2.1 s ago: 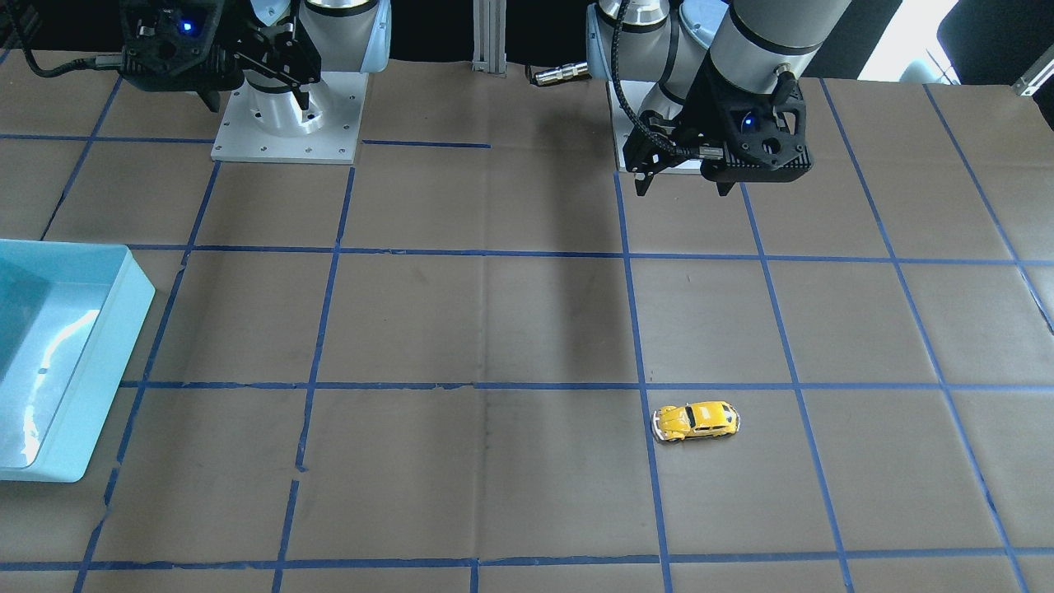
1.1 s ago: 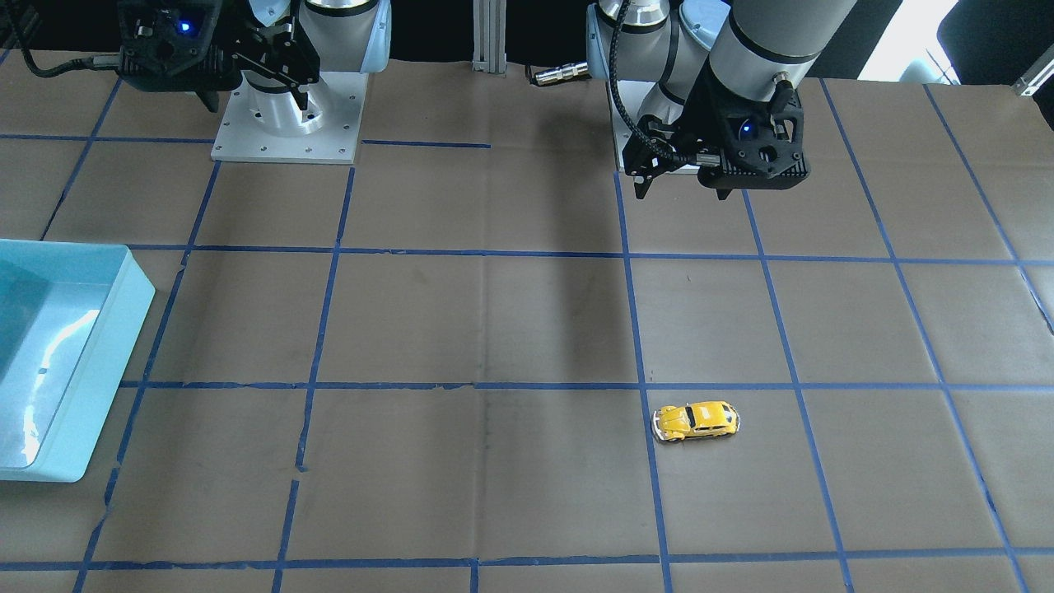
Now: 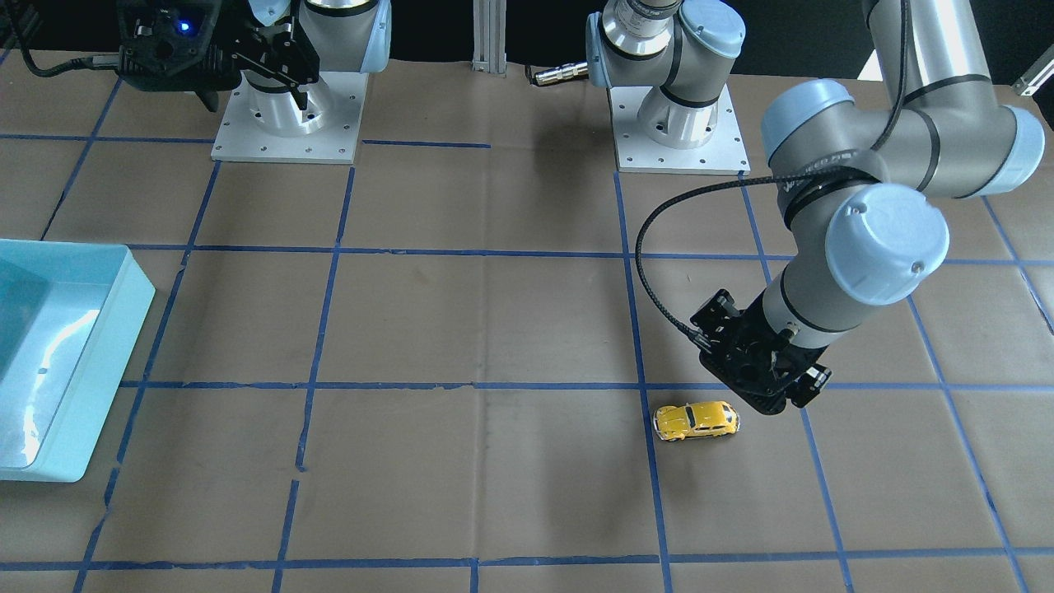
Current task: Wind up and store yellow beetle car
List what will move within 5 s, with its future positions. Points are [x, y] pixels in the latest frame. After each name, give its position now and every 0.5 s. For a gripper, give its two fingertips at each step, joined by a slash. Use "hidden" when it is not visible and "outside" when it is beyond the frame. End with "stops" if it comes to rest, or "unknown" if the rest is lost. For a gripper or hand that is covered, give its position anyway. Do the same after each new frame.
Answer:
robot's left gripper: [761, 388]/[703, 342] [754, 408]/[711, 353] [737, 428]/[711, 368] [722, 457]/[701, 398] [712, 453]/[693, 395] [707, 443]/[691, 392] [705, 433]/[696, 404] stops

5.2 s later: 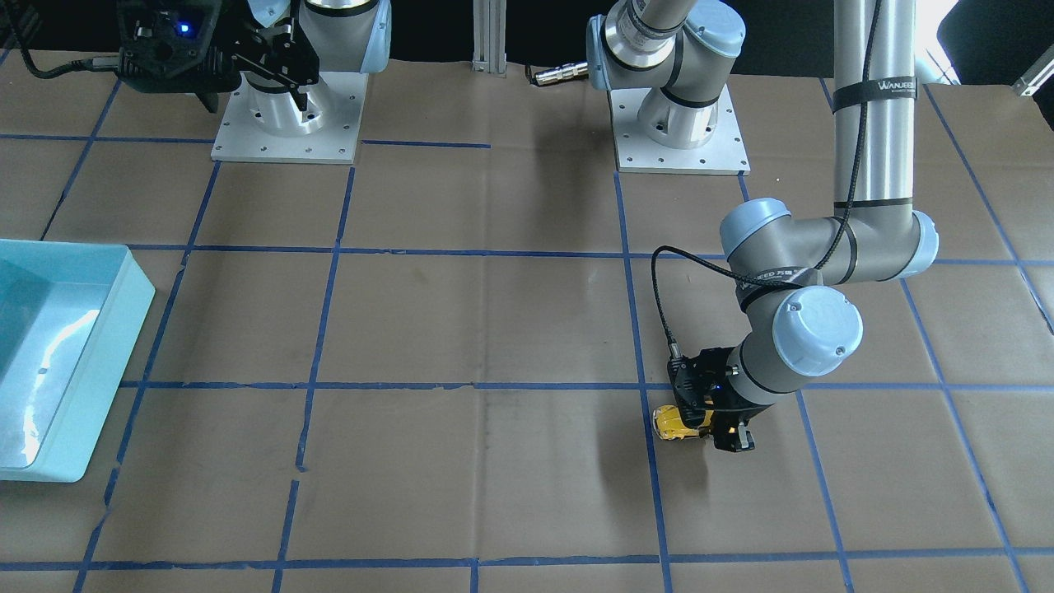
yellow beetle toy car: [695, 422] [701, 420] [708, 420] [715, 419] [723, 419] [732, 417] [741, 415] [751, 413] [762, 410] [773, 407] [786, 405]
robot's left gripper: [702, 432]/[694, 403] [707, 431]/[699, 402] [712, 431]/[704, 402] [724, 430]/[715, 401] [733, 430]/[723, 401] [743, 428]/[732, 400] [754, 426]/[743, 397] [759, 421]/[749, 393] [768, 416]/[758, 387] [782, 417]/[773, 389] [797, 417]/[787, 389]

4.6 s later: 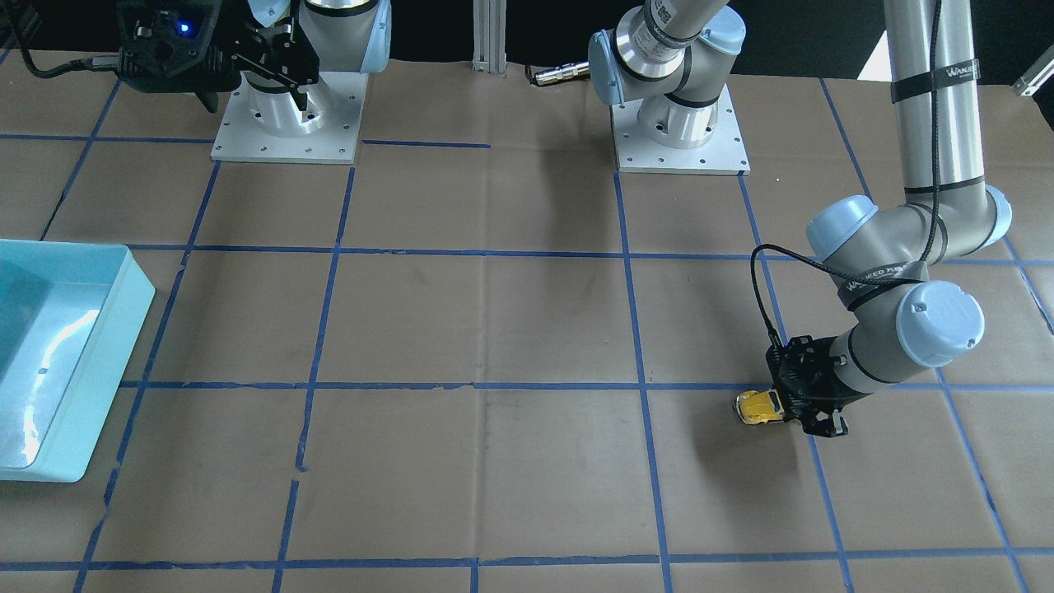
yellow beetle toy car: [776, 407] [788, 405] [794, 404] [784, 405] [774, 407] [741, 411] [703, 416] [665, 420] [624, 426] [594, 430] [582, 431]
robot's left gripper: [785, 417]/[776, 389] [800, 417]/[790, 389] [811, 416]/[801, 388] [827, 423]/[808, 374] [843, 418]/[818, 361] [871, 396]/[832, 335] [810, 354]/[746, 302] [724, 268]/[648, 235] [718, 219]/[638, 200] [747, 206]/[665, 202] [750, 201]/[668, 201]
robot's right gripper: [299, 103]/[217, 104] [299, 103]/[217, 104] [299, 103]/[217, 104] [299, 103]/[217, 104] [299, 103]/[217, 104] [300, 103]/[217, 104] [300, 103]/[218, 104] [301, 103]/[219, 104] [304, 111]/[222, 113] [304, 117]/[220, 120] [302, 126]/[218, 129]

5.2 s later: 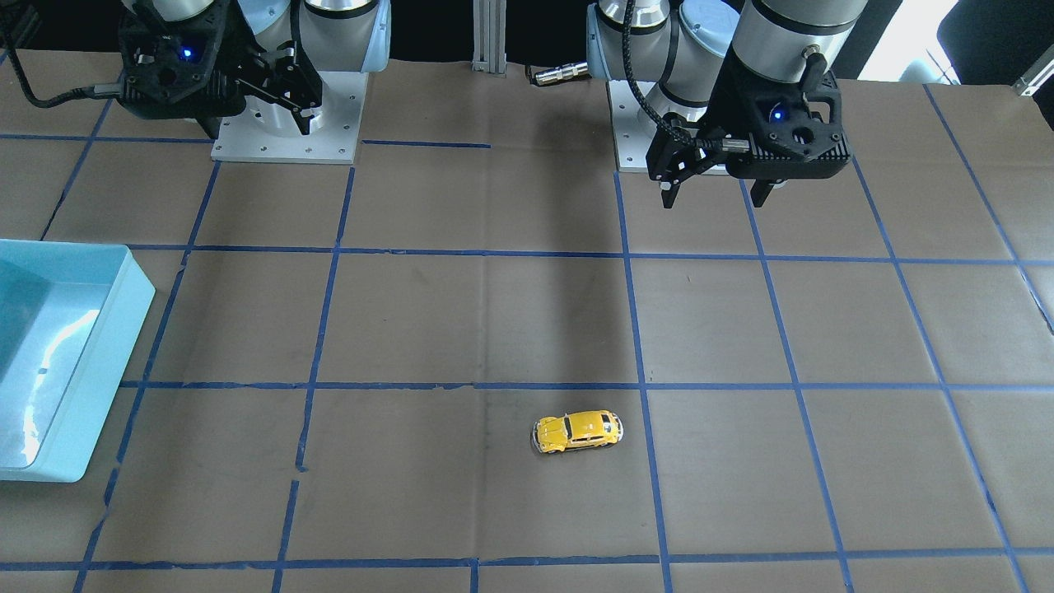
robot's left gripper: [750, 202]/[668, 202] [750, 206]/[669, 206] [747, 209]/[667, 209] [743, 208]/[664, 207] [744, 207]/[665, 206] [753, 208]/[674, 208] [767, 209]/[688, 207] [769, 210]/[689, 207] [770, 209]/[690, 206] [775, 210]/[695, 207] [793, 213]/[714, 212]
robot's right gripper: [302, 126]/[218, 130] [304, 126]/[220, 131] [307, 125]/[224, 133] [314, 127]/[231, 137] [390, 169]/[316, 198] [457, 217]/[391, 255] [482, 278]/[409, 281] [514, 309]/[463, 262] [522, 344]/[501, 281] [532, 382]/[532, 317] [547, 414]/[559, 350]

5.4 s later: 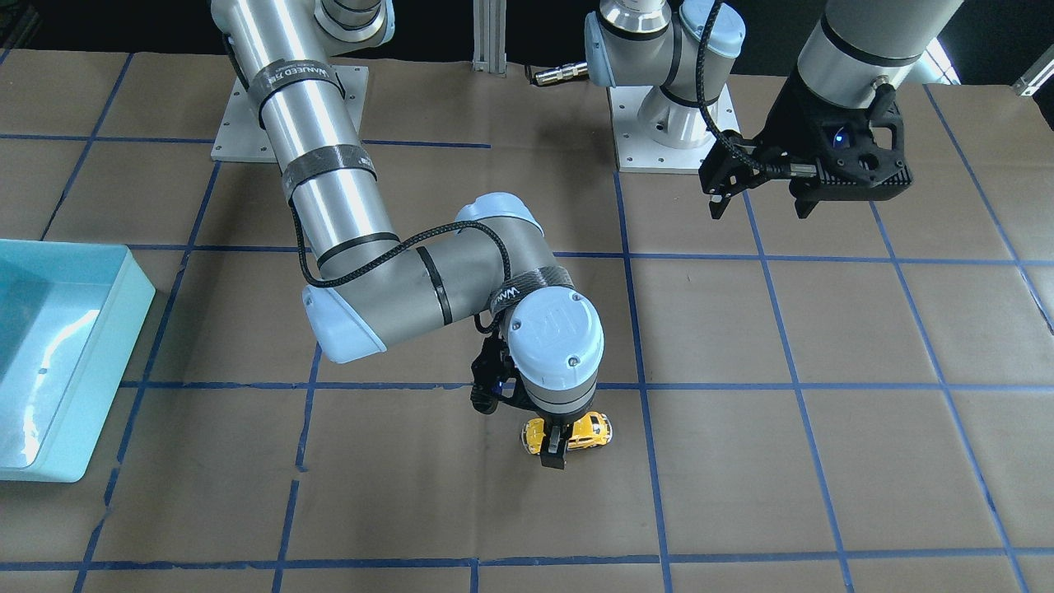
yellow beetle toy car: [567, 433] [566, 433] [565, 433] [565, 433] [566, 433] [570, 432] [478, 396] [385, 359] [291, 325] [192, 303] [93, 281]
robot's left gripper: [794, 213]/[715, 213] [793, 213]/[715, 213] [793, 213]/[714, 213] [793, 213]/[714, 213] [792, 213]/[713, 213] [791, 213]/[712, 212] [789, 212]/[711, 212] [770, 215]/[693, 216] [736, 220]/[660, 221] [728, 223]/[651, 224] [739, 223]/[662, 225]
robot's right gripper: [558, 441]/[570, 377] [559, 452]/[562, 388] [560, 469]/[560, 406] [563, 466]/[562, 407] [571, 449]/[570, 410] [574, 445]/[573, 412] [561, 429]/[552, 395] [463, 391]/[447, 358] [320, 336]/[297, 309] [187, 298]/[157, 278] [71, 279]/[35, 263]

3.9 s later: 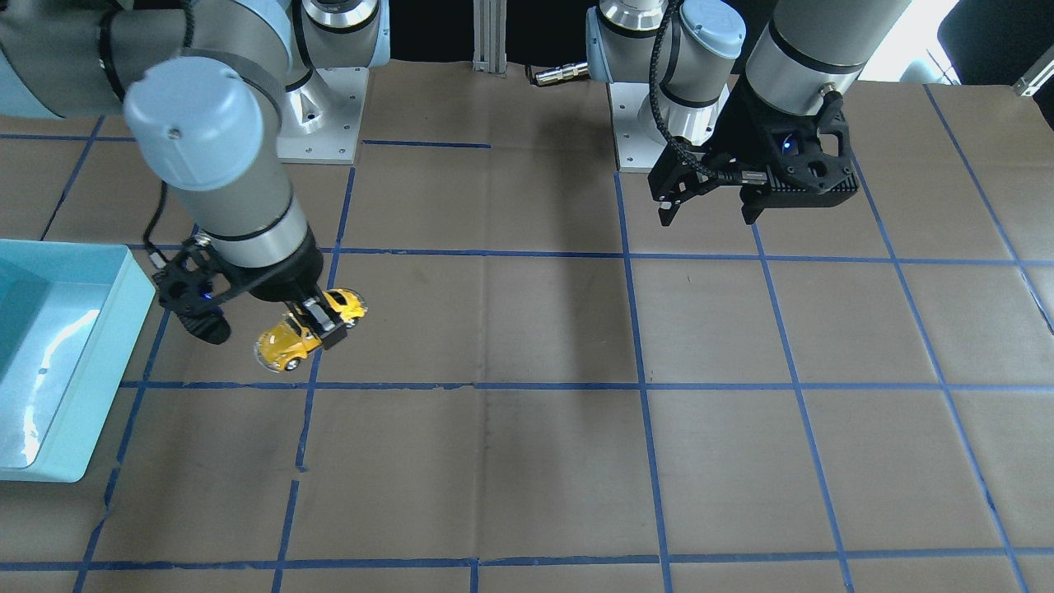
yellow beetle toy car: [310, 329] [211, 307] [112, 285] [13, 263] [13, 289] [20, 319] [27, 349] [26, 358] [30, 367] [41, 381] [43, 384]
robot's right gripper: [348, 346]/[326, 317] [212, 302]/[182, 281] [92, 283]/[57, 267] [14, 272]/outside outside [31, 344]/outside [49, 355]/[19, 344] [52, 360]/[22, 348] [43, 368]/[2, 353] [36, 370]/outside outside

